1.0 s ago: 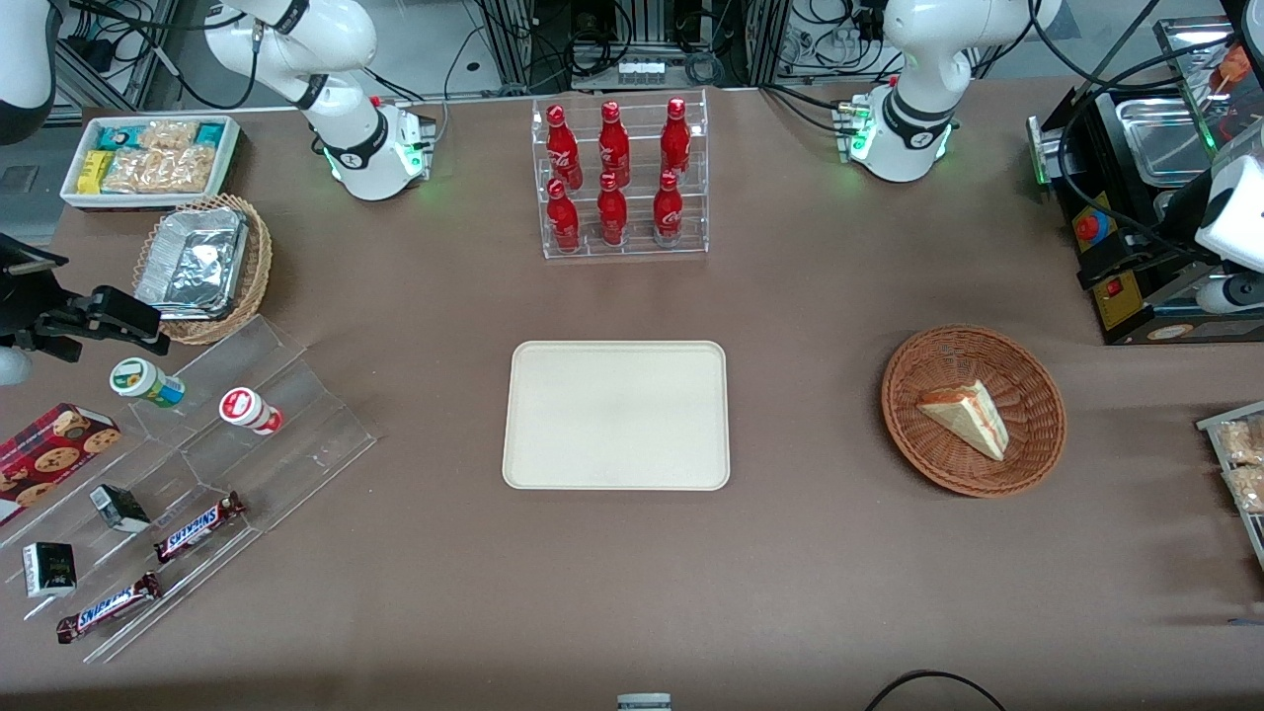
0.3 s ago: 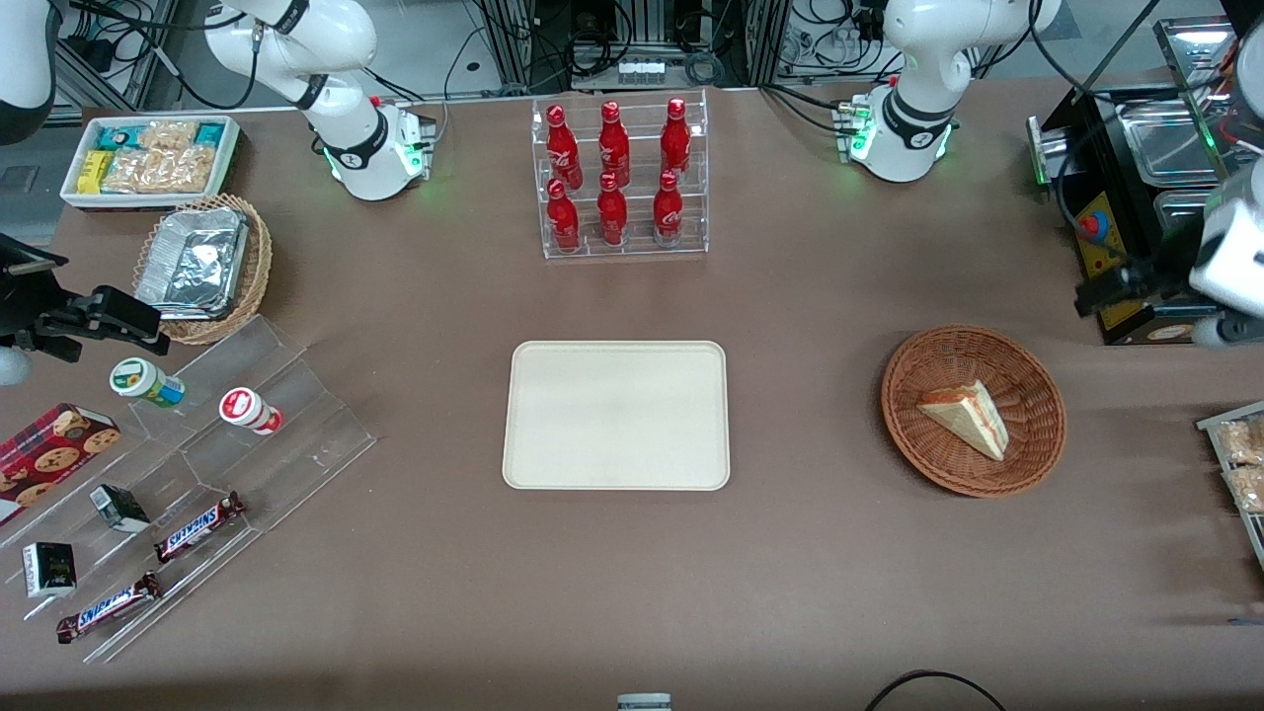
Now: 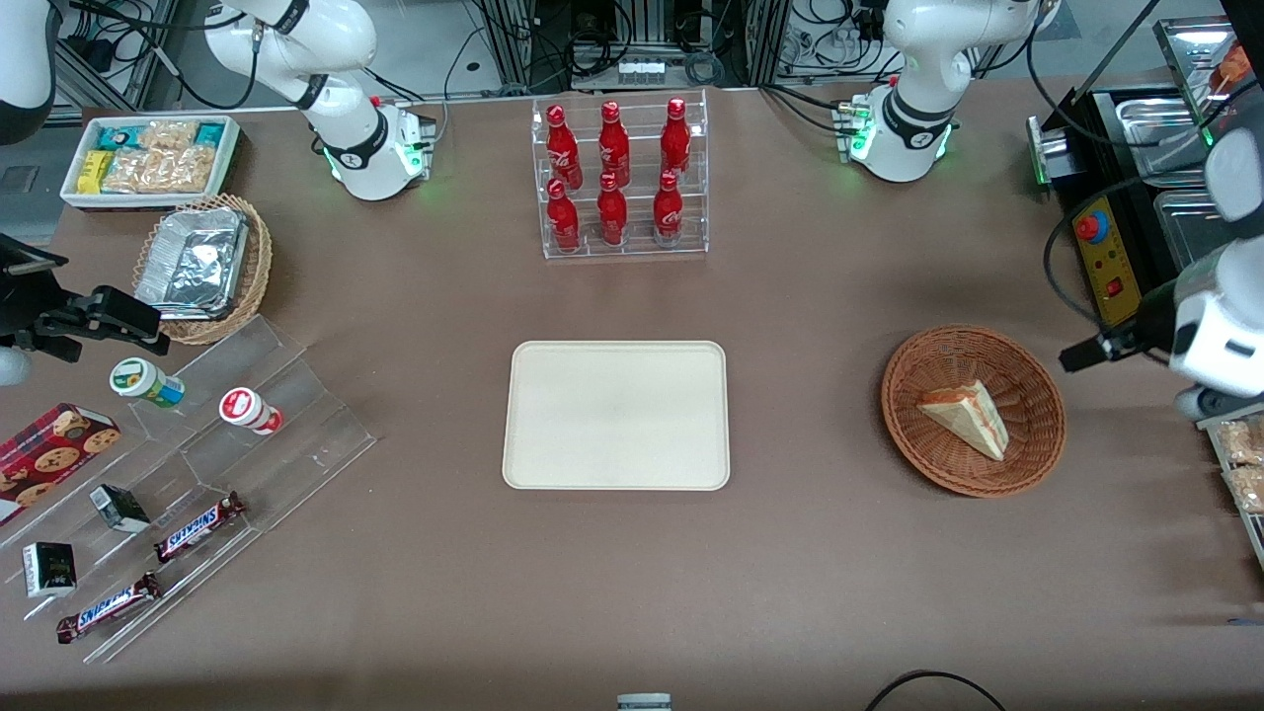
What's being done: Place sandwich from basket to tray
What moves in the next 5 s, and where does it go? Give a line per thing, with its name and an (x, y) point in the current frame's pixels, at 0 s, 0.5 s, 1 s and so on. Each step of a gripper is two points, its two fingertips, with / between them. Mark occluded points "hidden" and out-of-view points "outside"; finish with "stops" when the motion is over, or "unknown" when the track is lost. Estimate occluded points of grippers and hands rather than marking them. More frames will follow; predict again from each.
triangular sandwich: (968, 417) (968, 417) (968, 417) (968, 417) (968, 417) (958, 416) (898, 409) (837, 402) (750, 408) (683, 404) (675, 409)
gripper: (1067, 362)/(1133, 338) (1025, 415)/(1064, 371) (997, 425)/(1018, 376) (971, 417)/(991, 371) (960, 416)/(980, 371) (965, 412)/(975, 392) (940, 382)/(947, 373) (840, 368)/(850, 362) (736, 374)/(746, 370) (674, 371)/(685, 369) (671, 382)/(682, 380)

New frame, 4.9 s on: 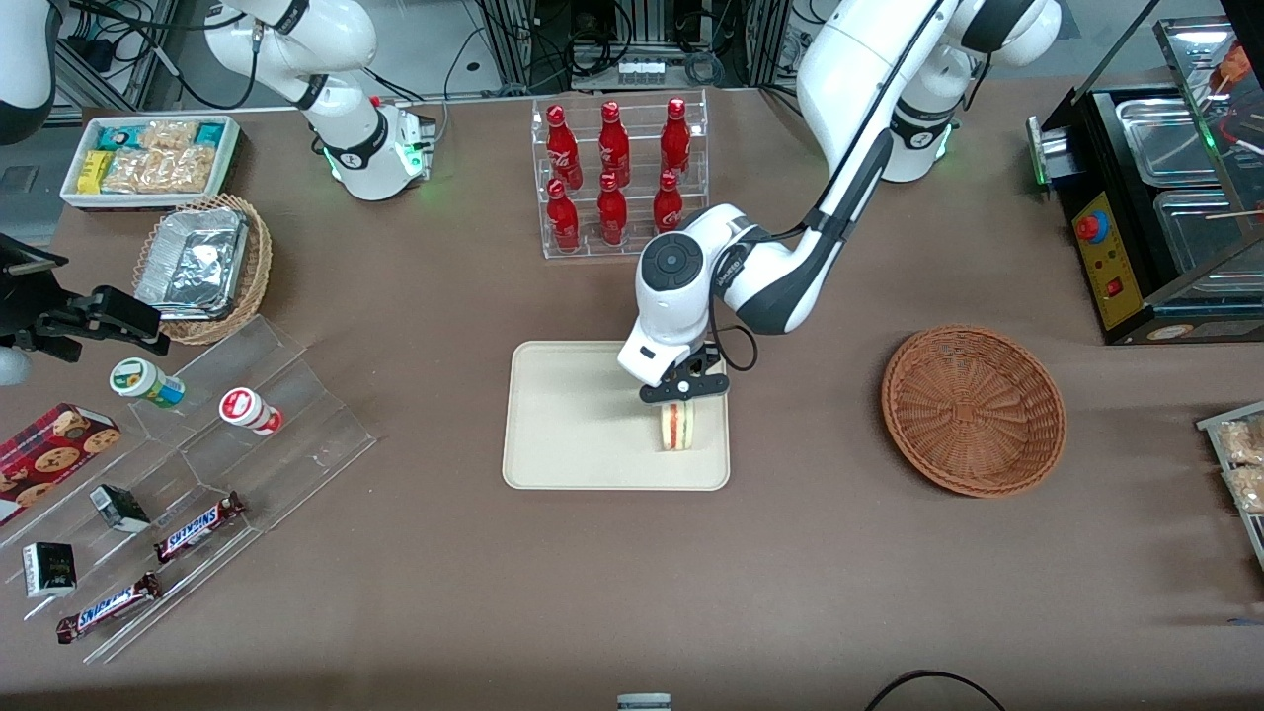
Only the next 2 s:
gripper: (671, 381)/(682, 380) (667, 385)/(692, 381) (651, 392)/(706, 383) (722, 387)/(784, 366) (840, 388)/(905, 358)

